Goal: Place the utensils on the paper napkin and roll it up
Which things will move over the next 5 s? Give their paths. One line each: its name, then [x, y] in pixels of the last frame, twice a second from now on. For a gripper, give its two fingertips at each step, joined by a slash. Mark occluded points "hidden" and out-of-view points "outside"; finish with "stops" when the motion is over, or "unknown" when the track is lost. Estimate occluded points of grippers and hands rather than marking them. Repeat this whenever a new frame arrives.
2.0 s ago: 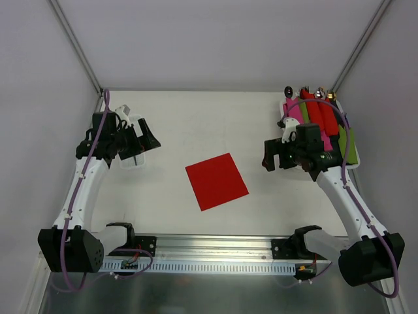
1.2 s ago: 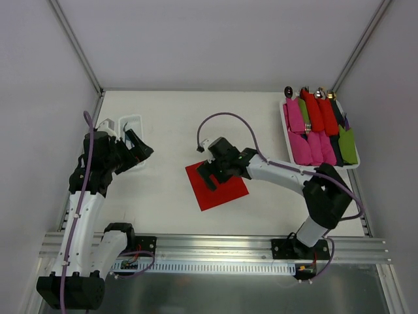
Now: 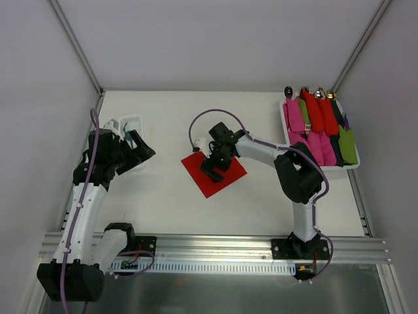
red paper napkin: [214, 167] [215, 170] [217, 177] stops
blue spoon: [132, 144] [132, 144] [132, 144] [132, 144] [132, 144] [132, 144] [132, 142] [174, 128] [211, 160] [220, 168] [221, 169]
robot's left gripper: [135, 162]/[154, 151] [136, 161]/[155, 151] [136, 161]/[155, 150] [129, 138]/[136, 133] [126, 144]/[131, 141] [129, 149]/[134, 146] [132, 146]/[133, 146] [167, 115]/[168, 115] [215, 165]/[216, 165] [222, 167]/[222, 167] [222, 170]/[223, 170]
robot's right gripper: [214, 182]/[220, 165] [218, 186]/[221, 168] [219, 187]/[222, 168] [218, 168]/[229, 153] [250, 164]/[265, 157] [255, 163]/[270, 158] [256, 163]/[270, 159] [263, 163]/[277, 159] [269, 160]/[284, 159] stops

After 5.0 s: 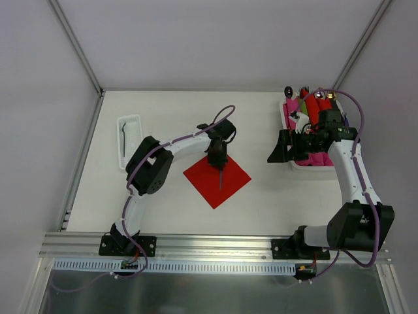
blue fork: [124, 139] [124, 139] [124, 139] [124, 139] [124, 139] [124, 139] [125, 137] [139, 110] [173, 112] [201, 121] [210, 120]
robot's left gripper: [222, 170]/[223, 170] [218, 167]/[227, 167] [153, 111]/[158, 109] [126, 127]/[128, 126] [121, 128]/[124, 127] [122, 130]/[126, 129] [125, 132]/[126, 132] [131, 102]/[132, 102] [171, 107]/[171, 107] [197, 112]/[197, 112] [207, 111]/[207, 111]
robot's right gripper: [268, 160]/[283, 159] [268, 160]/[283, 159] [268, 160]/[282, 159] [268, 160]/[281, 159] [268, 160]/[281, 160] [267, 161]/[281, 161] [267, 161]/[281, 161] [265, 146]/[277, 146] [242, 129]/[248, 126] [217, 144]/[218, 138] [211, 145]/[212, 143]

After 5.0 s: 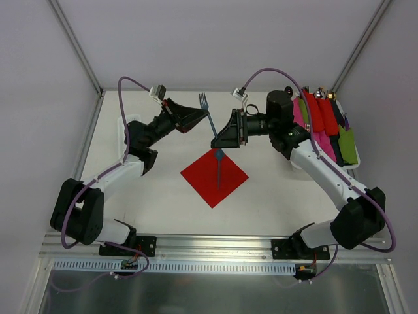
blue fork: [210, 120] [217, 119] [224, 122] [225, 124] [225, 124] [224, 125] [222, 126] [209, 131] [205, 169] [210, 169] [215, 168]
robot's left gripper: [207, 111]/[207, 111] [205, 111]/[205, 108] [210, 124]/[216, 122] [220, 129]/[225, 128] [221, 129]/[226, 128] [223, 126]/[228, 125] [225, 125]/[227, 125] [209, 129]/[210, 129] [207, 169]/[208, 169] [217, 168]/[218, 168] [218, 166]/[219, 166]
robot's right gripper: [211, 145]/[211, 143] [215, 143]/[215, 143] [225, 144]/[225, 144] [226, 145]/[226, 145] [226, 145]/[226, 145] [225, 146]/[225, 146] [224, 148]/[224, 148] [223, 153]/[239, 145] [250, 154]/[266, 149] stops

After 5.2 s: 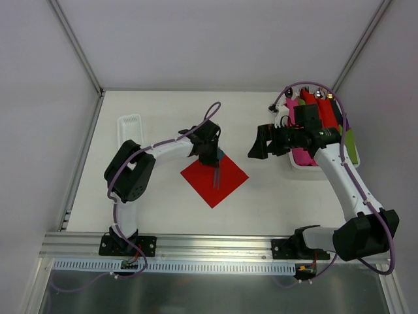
robot's left gripper: [217, 166]/[218, 166] [215, 165]/[217, 165] [215, 166]/[217, 166] [214, 165]/[219, 165] [198, 148]/[205, 147] [169, 150]/[175, 147] [169, 152]/[175, 149] [167, 153]/[174, 149] [164, 154]/[172, 149] [165, 161]/[176, 157] [175, 168]/[181, 165]
robot's right gripper: [249, 155]/[265, 151] [249, 155]/[265, 151] [249, 155]/[264, 152] [249, 155]/[264, 152] [248, 166]/[254, 164] [218, 202]/[220, 195] [212, 206]/[214, 198] [210, 209]/[212, 200] [210, 207]/[210, 207] [210, 197]/[210, 197] [211, 189]/[211, 189]

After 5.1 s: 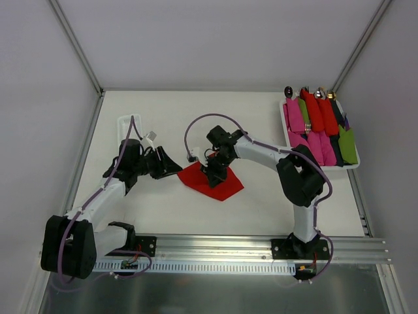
red paper napkin: [212, 178] [212, 176] [213, 175] [213, 174] [213, 172] [211, 171] [210, 170] [209, 170] stops
blue spoon: [216, 171] [216, 169] [216, 168] [216, 167] [215, 165] [215, 164] [214, 163] [213, 163] [211, 162] stops
blue fork: [213, 172] [213, 170] [213, 169] [213, 167] [212, 166] [211, 164] [211, 164] [210, 163] [208, 163] stops
robot's left gripper: [177, 170]/[182, 168] [188, 176]/[191, 174] [198, 181]/[199, 181] [199, 180]/[199, 180] [200, 180]/[201, 180] stops
robot's right gripper: [211, 187]/[211, 187] [211, 184]/[211, 184] [210, 182]/[210, 182] [210, 182]/[210, 182] [210, 169]/[212, 164] [227, 173]/[228, 172] [214, 179]/[215, 179] [214, 187]/[215, 187] [219, 187]/[220, 187] [224, 186]/[224, 187] [217, 182]/[218, 182]

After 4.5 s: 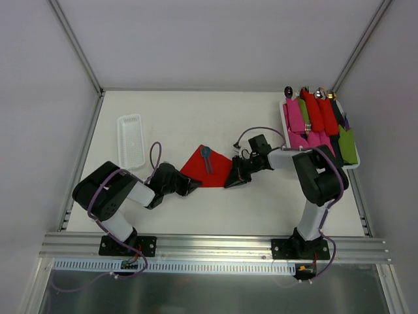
robot's left gripper: [201, 183]/[201, 183] [200, 183]/[201, 183] [200, 183]/[202, 181] [213, 183]/[214, 182] [208, 187]/[209, 186] [192, 183]/[192, 182] [193, 174]/[194, 173] [203, 177]/[204, 176] [207, 177]/[207, 176] [206, 178]/[206, 178] [204, 179]/[205, 179]

